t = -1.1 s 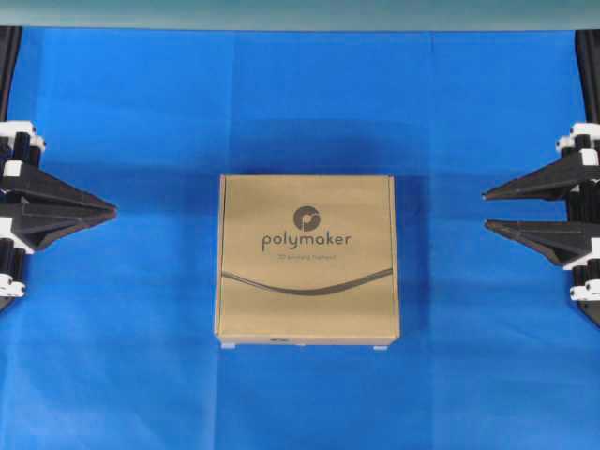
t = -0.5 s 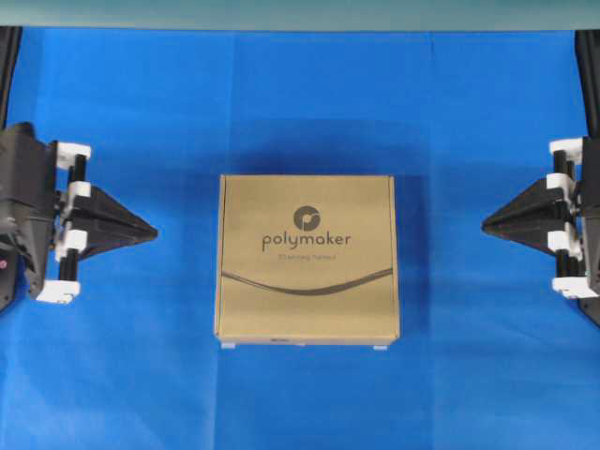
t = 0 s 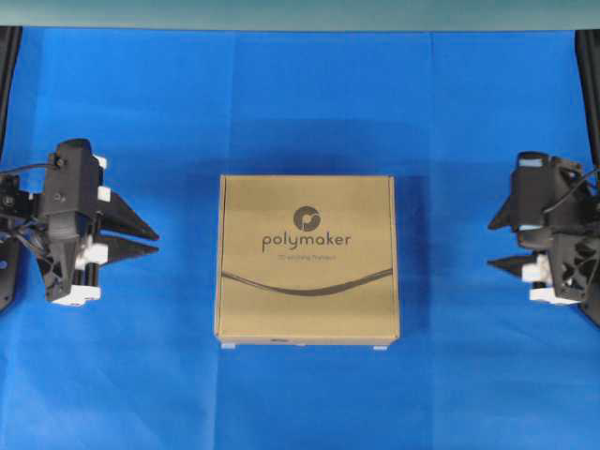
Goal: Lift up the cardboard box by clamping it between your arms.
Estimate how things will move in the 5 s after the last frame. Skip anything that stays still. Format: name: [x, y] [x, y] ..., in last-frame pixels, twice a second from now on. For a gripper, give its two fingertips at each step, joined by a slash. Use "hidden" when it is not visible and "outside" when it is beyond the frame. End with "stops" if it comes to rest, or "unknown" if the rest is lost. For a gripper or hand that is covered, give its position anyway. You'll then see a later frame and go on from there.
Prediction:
brown Polymaker cardboard box: [307, 259] [307, 259] [307, 259] [308, 259] [308, 258] [309, 249] [312, 235] [316, 222] [318, 196] [319, 195] [312, 223]
left gripper: [158, 237]/[158, 249] [169, 227]/[171, 277] [193, 230]/[196, 279] [214, 231]/[216, 279] [219, 229]/[219, 277] [216, 217]/[215, 267] [211, 199]/[210, 253] [207, 180]/[205, 238] [196, 144]/[192, 211] [199, 141]/[194, 208] [211, 181]/[207, 237]
right gripper: [488, 227]/[487, 262] [474, 222]/[472, 266] [431, 225]/[428, 270] [401, 227]/[400, 272] [396, 227]/[396, 272] [402, 215]/[403, 263] [415, 197]/[417, 250] [428, 179]/[431, 236] [444, 144]/[448, 210] [444, 144]/[447, 210] [419, 184]/[420, 238]

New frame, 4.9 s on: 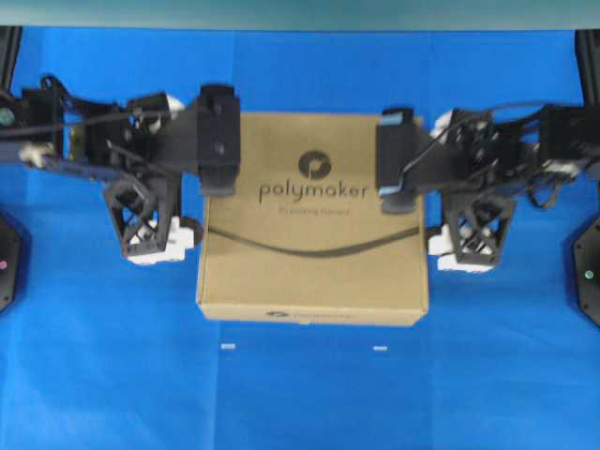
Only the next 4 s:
brown Polymaker cardboard box: [313, 218] [310, 238] [307, 251] [305, 257] stops
left gripper: [209, 175]/[205, 233] [217, 202]/[213, 253] [221, 218]/[218, 266] [220, 227]/[218, 274] [214, 227]/[214, 274] [202, 223]/[204, 270] [174, 215]/[178, 265] [163, 208]/[167, 259] [181, 203]/[184, 256]
right gripper: [423, 179]/[424, 234] [407, 203]/[408, 252] [399, 218]/[399, 264] [395, 225]/[395, 271] [397, 228]/[397, 275] [408, 229]/[408, 275] [443, 228]/[440, 269] [478, 218]/[473, 260] [487, 206]/[484, 251]

